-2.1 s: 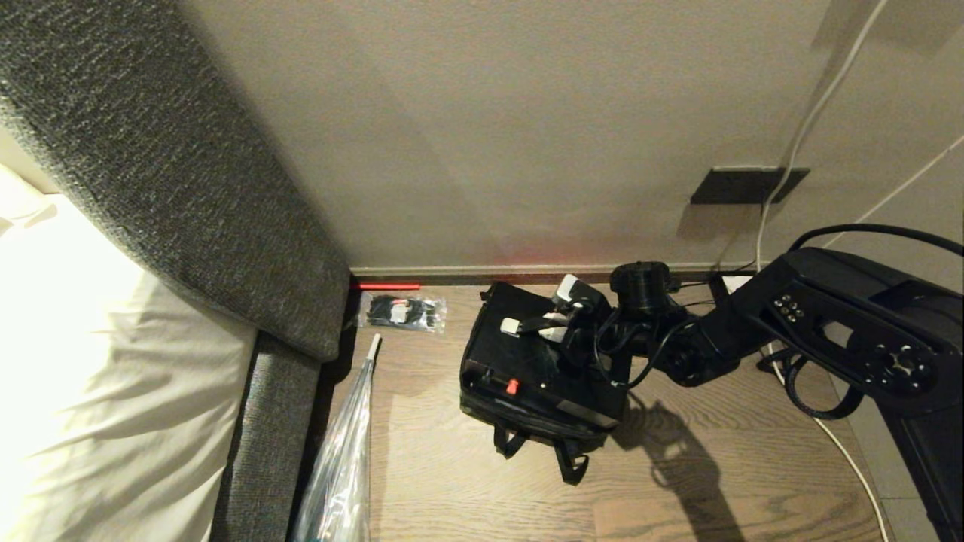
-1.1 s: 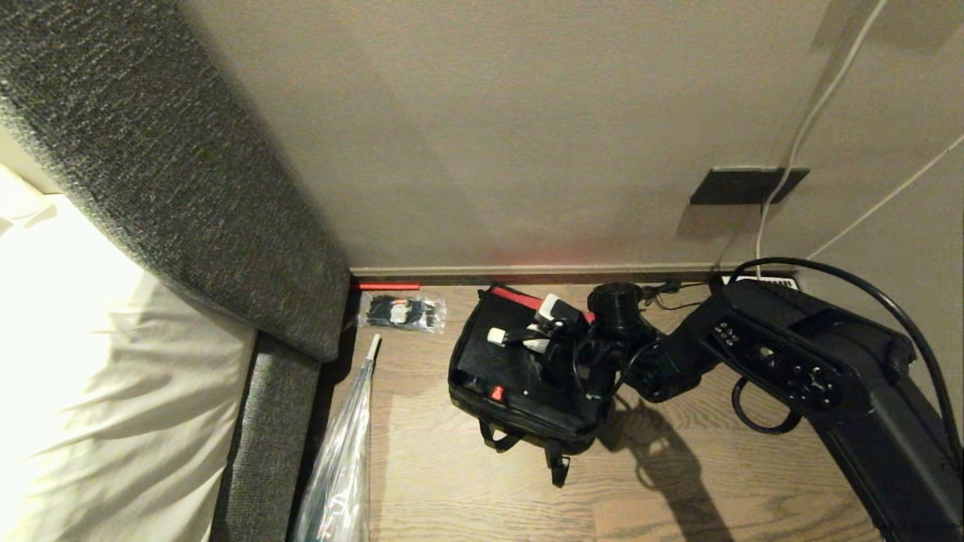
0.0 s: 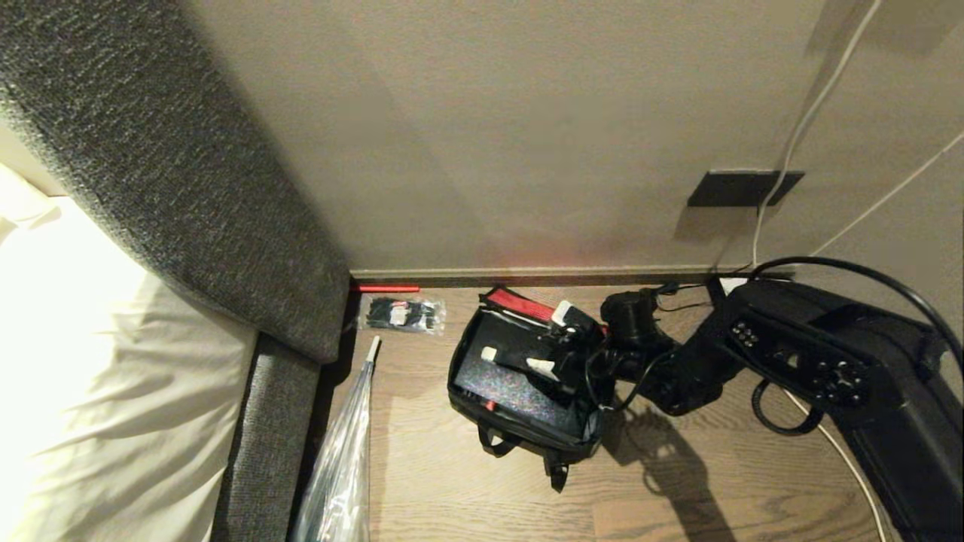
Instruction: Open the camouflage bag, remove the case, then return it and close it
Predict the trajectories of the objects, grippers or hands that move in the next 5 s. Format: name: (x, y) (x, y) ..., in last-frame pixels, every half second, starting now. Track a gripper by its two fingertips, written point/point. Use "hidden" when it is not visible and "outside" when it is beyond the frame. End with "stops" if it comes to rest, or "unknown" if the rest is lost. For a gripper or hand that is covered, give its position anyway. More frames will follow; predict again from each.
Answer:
black case with handle: (527, 378) (527, 378) (527, 378) (527, 378) (527, 378) (528, 381) (529, 389) (532, 416) stops
camouflage bag with red lining: (532, 379) (532, 379) (532, 379) (532, 379) (532, 379) (532, 383) (534, 391) (536, 416) stops
robot's right gripper: (528, 361)/(549, 327) (622, 327)/(643, 319) (666, 329)/(667, 329) (646, 335)/(647, 335) (626, 319)/(627, 319) (628, 326)/(629, 326) (629, 332)/(630, 332) (629, 336)/(630, 336) (626, 351)/(638, 354) (631, 330)/(661, 346) (605, 340)/(636, 371)

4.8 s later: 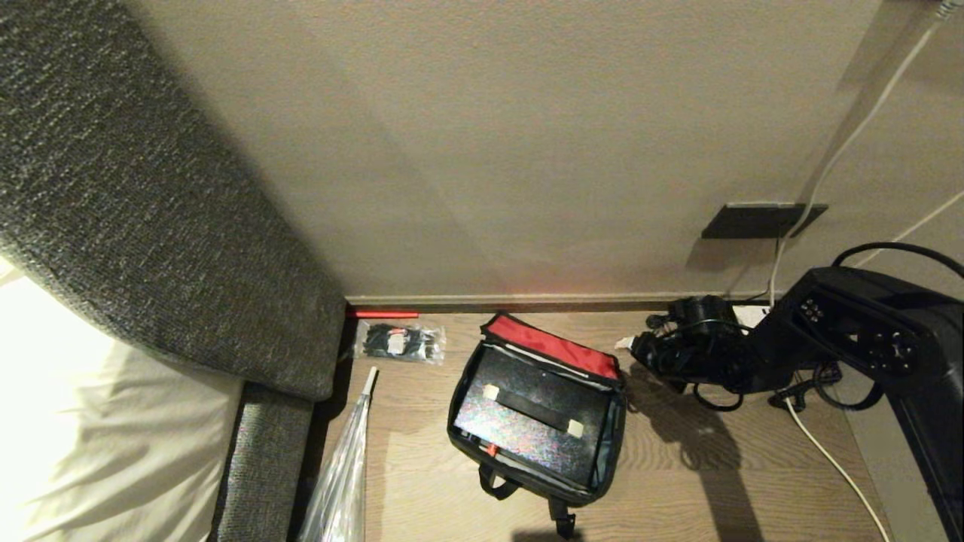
robot's right gripper: (619, 342)/(652, 368) (597, 349)/(630, 381) (595, 358)/(630, 390) (593, 349)/(627, 380) (599, 358)/(621, 375) (613, 360)/(614, 361) (615, 378)/(617, 378) (618, 385)/(620, 384) (630, 430)/(631, 428) (634, 454)/(642, 442) (620, 471)/(637, 434)

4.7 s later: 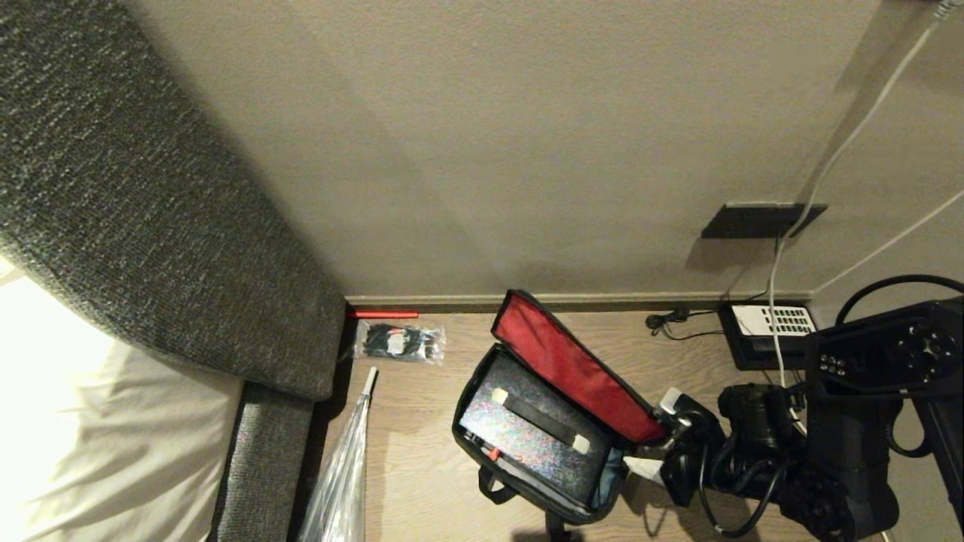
camouflage bag with red lining: (550, 416) (545, 423) (541, 431) (541, 431) (541, 431) (541, 431) (541, 431) (540, 432) (540, 435) (539, 437) (538, 448)
robot's right gripper: (628, 460)/(641, 438) (623, 498)/(640, 453) (635, 512)/(655, 458) (667, 448)/(681, 431) (789, 455)/(790, 454) outside outside outside stops

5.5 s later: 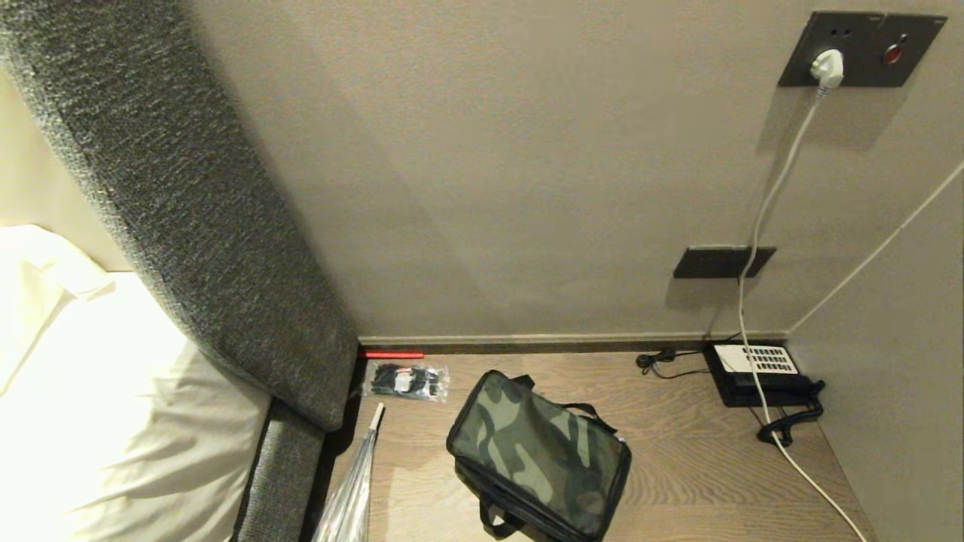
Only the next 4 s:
camouflage bag with red lining: (536, 462) (533, 464) (529, 465) (508, 467) (508, 471) (508, 484) (508, 501) (508, 514) (508, 518)

